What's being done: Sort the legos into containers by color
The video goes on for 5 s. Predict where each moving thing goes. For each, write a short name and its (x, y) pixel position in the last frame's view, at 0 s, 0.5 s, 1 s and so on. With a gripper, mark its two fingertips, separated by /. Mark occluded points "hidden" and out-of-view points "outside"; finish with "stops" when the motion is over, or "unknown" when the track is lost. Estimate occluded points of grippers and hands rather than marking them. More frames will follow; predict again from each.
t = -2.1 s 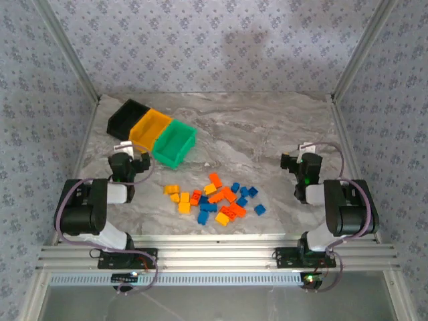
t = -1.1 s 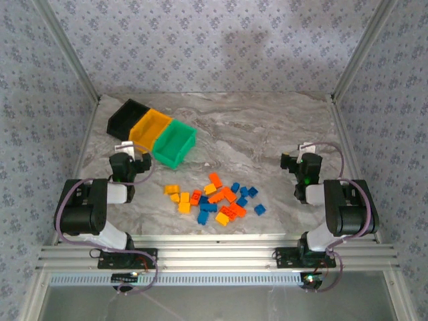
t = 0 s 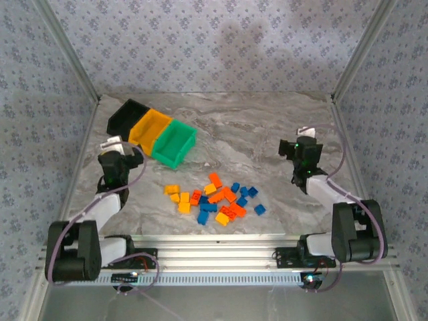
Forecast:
black bin: (128, 120) (128, 120) (128, 120) (128, 120) (129, 122) (136, 128) (156, 140) (177, 151) (179, 154) stops
yellow bin: (150, 131) (150, 131) (150, 131) (150, 131) (152, 132) (162, 136) (185, 143) (208, 151) (211, 154) stops
green bin: (175, 143) (175, 143) (175, 143) (174, 143) (176, 144) (188, 145) (215, 146) (239, 150) (242, 154) stops
robot's left gripper: (111, 151)/(134, 145) (106, 147)/(120, 129) (131, 144)/(144, 130) (129, 156)/(143, 142) (130, 164)/(143, 149) (131, 164)/(145, 149) (138, 168)/(152, 154) (147, 172)/(161, 160) (146, 174)/(161, 161) (157, 173)/(176, 165) (160, 179)/(180, 174)
robot's right gripper: (287, 141)/(311, 144) (279, 142)/(301, 153) (250, 147)/(270, 154) (186, 139)/(205, 146) (183, 145)/(194, 150) (197, 144)/(200, 144) (234, 141)/(236, 142) (249, 149)/(251, 149) (250, 152)/(259, 153) (245, 157)/(260, 158) (257, 202)/(272, 204)

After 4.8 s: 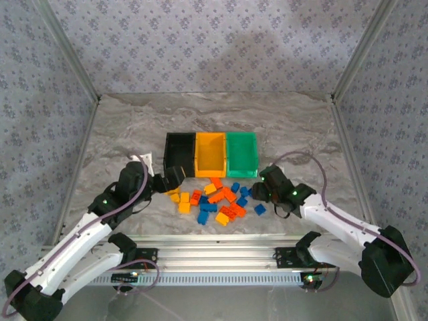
blue square brick: (259, 209) (261, 212) (259, 213) hidden hidden (237, 157) stops
robot's left gripper: (161, 175)/(181, 170) (158, 181)/(178, 175) (158, 183)/(178, 177) (159, 184)/(179, 178) (156, 183)/(176, 176) (150, 188)/(170, 180) (164, 195)/(179, 193) (179, 190)/(192, 191) (178, 192)/(190, 194) stops
robot's right gripper: (257, 190)/(272, 191) (256, 207)/(270, 208) (254, 211)/(267, 212) (257, 211)/(266, 212) (241, 171)/(250, 172) (236, 152)/(247, 153) (237, 146)/(250, 148) (242, 156)/(255, 158) (245, 155)/(258, 158) stops

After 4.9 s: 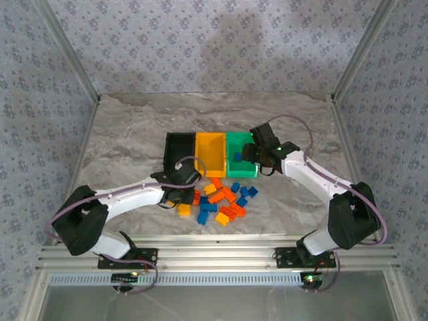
long orange brick: (228, 213) (228, 213) (228, 213) (228, 213) (227, 213) (233, 213) (248, 214) hidden hidden hidden hidden
long orange brick: (237, 210) (237, 210) (237, 210) (237, 210) (237, 210) hidden (251, 200) stops
small blue brick: (244, 192) (244, 192) (244, 192) hidden hidden hidden hidden hidden hidden (246, 182) (246, 182)
blue square brick: (241, 201) (241, 201) (241, 201) hidden hidden hidden hidden hidden hidden (251, 190) hidden
robot's left gripper: (182, 194)/(189, 195) (178, 166)/(185, 167) (174, 148)/(183, 147) (173, 138)/(191, 135) (164, 176)/(183, 173) (161, 178)/(181, 175) (161, 178)/(181, 175) (159, 180)/(180, 176) (158, 180)/(180, 175) (154, 181)/(176, 175) (153, 187)/(174, 182)
robot's right gripper: (247, 154)/(259, 157) (248, 154)/(260, 157) (252, 163)/(264, 167) (240, 190)/(253, 191) (228, 209)/(237, 207) (231, 209)/(237, 208) (248, 209)/(260, 207) (246, 215)/(260, 213) (247, 216)/(253, 215) (216, 172)/(221, 171) (207, 154)/(216, 153)

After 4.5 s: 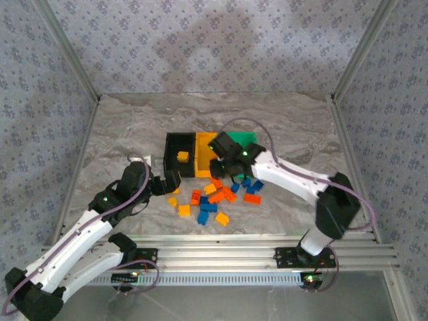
small blue brick: (258, 185) hidden hidden hidden hidden (267, 193) (267, 193) hidden hidden hidden hidden
robot's left gripper: (154, 181)/(176, 175) (153, 187)/(174, 182) (154, 188)/(175, 183) (155, 191)/(176, 186) (156, 191)/(177, 185) (156, 191)/(177, 185) (156, 192)/(177, 186) (156, 192)/(177, 186) (156, 195)/(177, 189) (156, 197)/(175, 192) (172, 208)/(191, 210)
robot's right gripper: (216, 171)/(221, 170) (206, 154)/(216, 153) (221, 156)/(235, 156) (257, 188)/(271, 192) (257, 180)/(268, 185) (269, 188)/(278, 193) (263, 189)/(274, 195) (262, 186)/(271, 189) (234, 148)/(242, 149) (231, 144)/(244, 146) (236, 151)/(250, 153)

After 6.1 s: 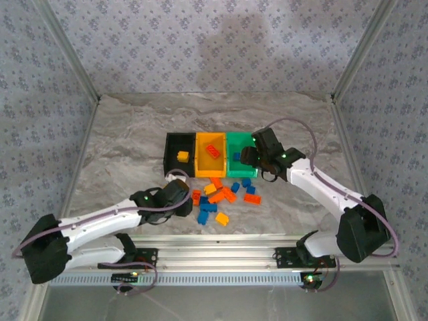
long orange brick: (252, 199) (252, 199) (251, 201) (248, 206) (245, 211) (240, 213) (238, 214) hidden hidden (241, 211) hidden
blue rectangular brick: (203, 217) (203, 217) (203, 217) (203, 217) (203, 217) (203, 217) (203, 217) (202, 217) (197, 217) (193, 217) (191, 217)
robot's left gripper: (178, 201)/(188, 203) (174, 154)/(184, 153) (175, 146)/(191, 143) (183, 152)/(201, 149) (169, 180)/(187, 177) (166, 187)/(185, 183) (166, 188)/(184, 184) (164, 189)/(183, 185) stops
robot's right gripper: (245, 156)/(259, 159) (249, 169)/(262, 172) (251, 177)/(265, 181) (245, 191)/(259, 194) (241, 204)/(254, 205) (236, 211)/(253, 210) (233, 211)/(251, 209) (228, 213)/(247, 210) (226, 214)/(245, 211) (229, 213)/(246, 212) (246, 209)/(265, 210)

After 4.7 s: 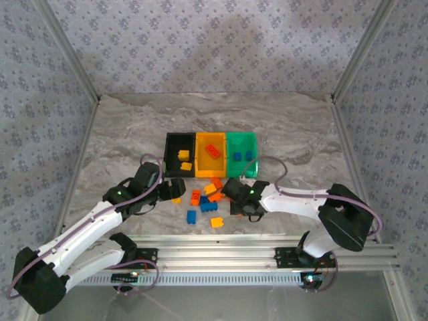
long orange brick: (241, 211) hidden (258, 211) hidden hidden (208, 158) (210, 162) stops
robot's left gripper: (163, 190)/(182, 185) (163, 189)/(181, 185) (162, 191)/(181, 186) (161, 190)/(180, 186) (158, 190)/(177, 186) (158, 192)/(178, 188) (161, 194)/(180, 192) (175, 212)/(189, 214) (189, 213)/(201, 215) (188, 213)/(198, 216) (188, 209)/(195, 211)
robot's right gripper: (238, 208)/(255, 208) (246, 209)/(266, 209) (248, 207)/(267, 208) (249, 206)/(264, 207) (217, 162)/(232, 161) (201, 145)/(220, 144) (216, 133)/(242, 132) (236, 141)/(262, 143) (251, 148)/(277, 153) (247, 157)/(274, 158) (249, 169)/(273, 170)

